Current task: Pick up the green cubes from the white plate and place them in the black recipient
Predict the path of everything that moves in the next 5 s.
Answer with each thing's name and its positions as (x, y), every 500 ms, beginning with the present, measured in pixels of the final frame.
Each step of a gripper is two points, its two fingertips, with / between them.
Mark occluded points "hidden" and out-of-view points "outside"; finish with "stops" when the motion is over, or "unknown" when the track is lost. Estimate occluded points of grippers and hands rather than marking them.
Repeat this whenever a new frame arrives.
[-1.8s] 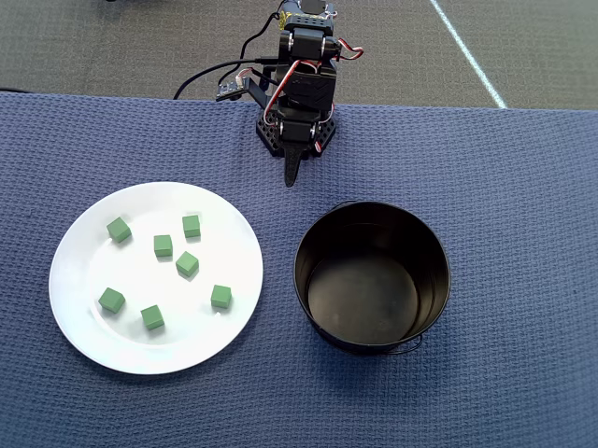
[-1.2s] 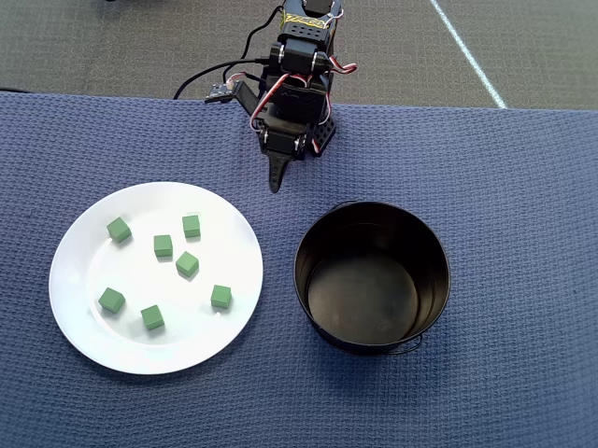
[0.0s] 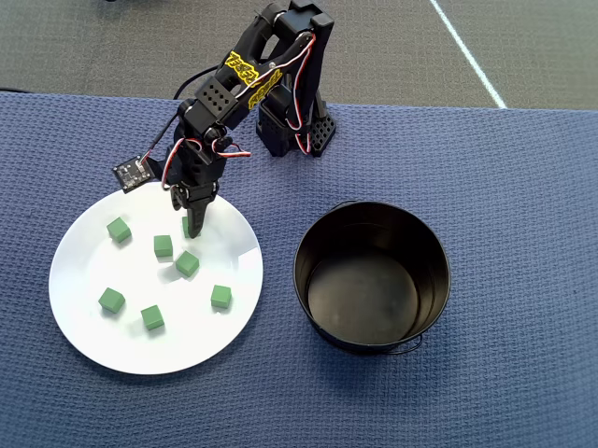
green cube: (192, 226) (192, 226) (192, 227) (184, 222) (267, 232) (327, 268) (334, 295) (331, 299) stops
green cube: (221, 297) (221, 297) (221, 297) (221, 297) (221, 297) (221, 297) (221, 297) (221, 297) (221, 297) (213, 284) (230, 247)
gripper: (176, 216)/(185, 232) (169, 220)/(173, 232) (186, 224)/(189, 237) (189, 223)/(190, 226) (246, 216)/(245, 219) (339, 254)/(340, 258) (276, 237)/(273, 280) (188, 267)/(165, 302) (233, 275)/(226, 309) (228, 279)/(228, 283) (231, 244)/(230, 247)

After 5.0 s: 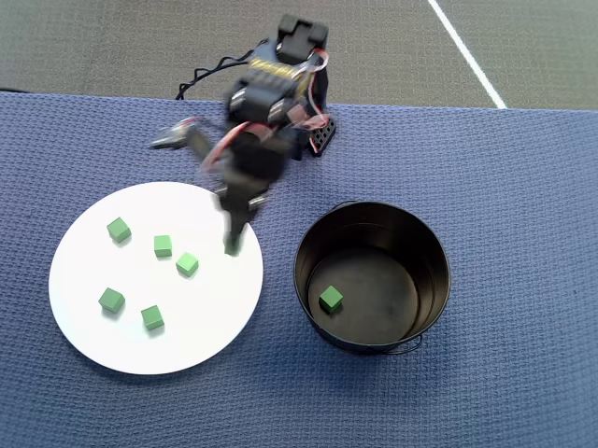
green cube: (234, 244) (345, 263) (364, 275) stops
green cube: (187, 264) (187, 264) (187, 264) (187, 264) (187, 264) (188, 264) (191, 254) (241, 246) (343, 251) (376, 285) (390, 298)
gripper: (241, 241)/(240, 244) (363, 246)/(364, 250) (299, 232)/(300, 276) (185, 236)/(149, 267) (194, 242)/(159, 269) (202, 248)/(179, 280) (198, 248)/(195, 251) (200, 221)/(197, 223) (340, 247)/(340, 250) (355, 243)/(370, 285) (215, 232)/(199, 273)

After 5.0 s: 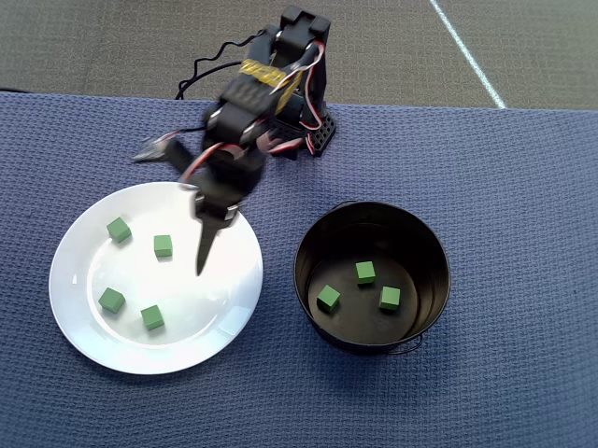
green cube: (163, 245) (163, 245) (163, 245) (163, 245) (164, 245) (158, 243) (266, 249) (356, 254) (351, 285) stops
gripper: (221, 231)/(206, 273) (184, 225)/(183, 266) (159, 231)/(158, 270) (155, 239)/(153, 270) (160, 240)/(159, 256) (157, 241)/(156, 244) (212, 221)/(210, 223) (351, 254)/(352, 257) (298, 241)/(293, 270) (146, 218)/(149, 244) (105, 211)/(126, 234)

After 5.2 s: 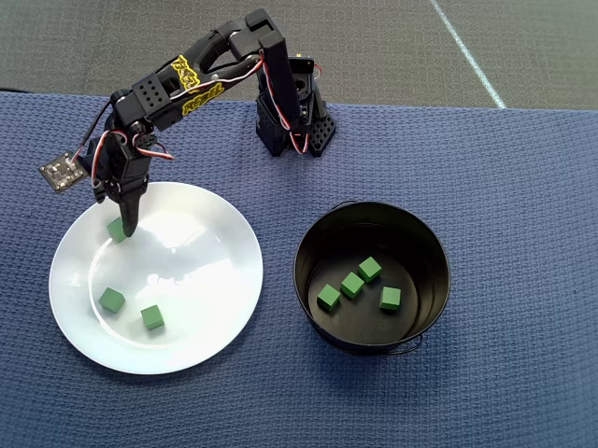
green cube: (328, 298) (328, 298) (328, 298) (328, 298) (328, 298) (328, 298) (324, 289) stops
green cube: (119, 230) (120, 231) (122, 232) (123, 231) (149, 226) (272, 260) (352, 320) (385, 324) (409, 313) stops
gripper: (98, 208)/(118, 232) (104, 220)/(127, 248) (120, 231)/(142, 255) (119, 231)/(121, 234) (131, 214)/(132, 217) (276, 250)/(277, 253) (332, 274)/(346, 292) (193, 264)/(205, 284) (128, 286)/(138, 309) (154, 308)/(170, 328) (154, 312)/(170, 333)

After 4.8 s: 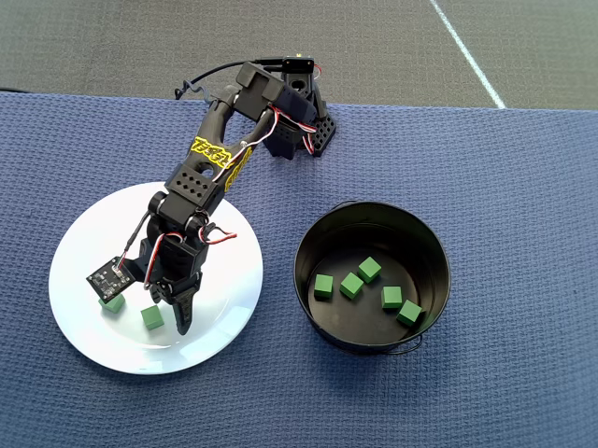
green cube: (392, 298) (392, 298) (392, 298) (392, 298) (392, 298) (392, 298) (394, 297) (397, 297) (403, 293) stops
green cube: (152, 317) (152, 317) (152, 317) (153, 313) (155, 294) (158, 274) (239, 278) (372, 297) (379, 317) stops
gripper: (157, 309)/(174, 329) (144, 315)/(156, 335) (141, 313)/(148, 332) (140, 315)/(146, 332) (150, 311)/(154, 321) (151, 302)/(151, 305) (278, 257)/(278, 259) (370, 244)/(393, 266) (141, 261)/(142, 269) (103, 255)/(91, 267) (126, 283)/(112, 300)

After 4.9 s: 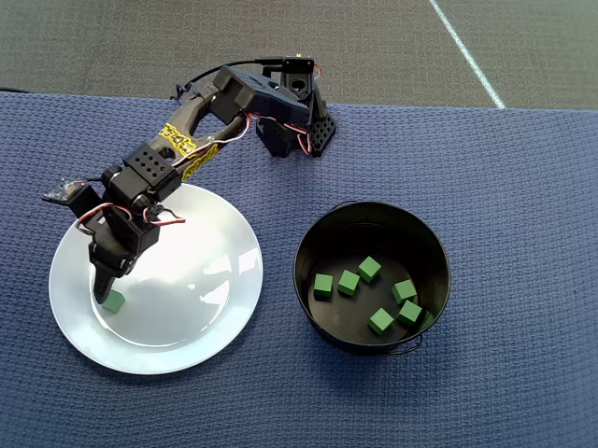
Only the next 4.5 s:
green cube: (112, 300) (114, 297) (115, 295) (117, 292) (236, 267) (344, 258) (392, 304) (386, 307) stops
gripper: (124, 280)/(109, 297) (122, 290)/(109, 306) (120, 296)/(111, 307) (117, 291)/(115, 294) (113, 242)/(111, 244) (352, 243)/(353, 245) (355, 219)/(368, 237) (296, 187)/(296, 187) (289, 192)/(289, 192) (289, 192)/(289, 192)

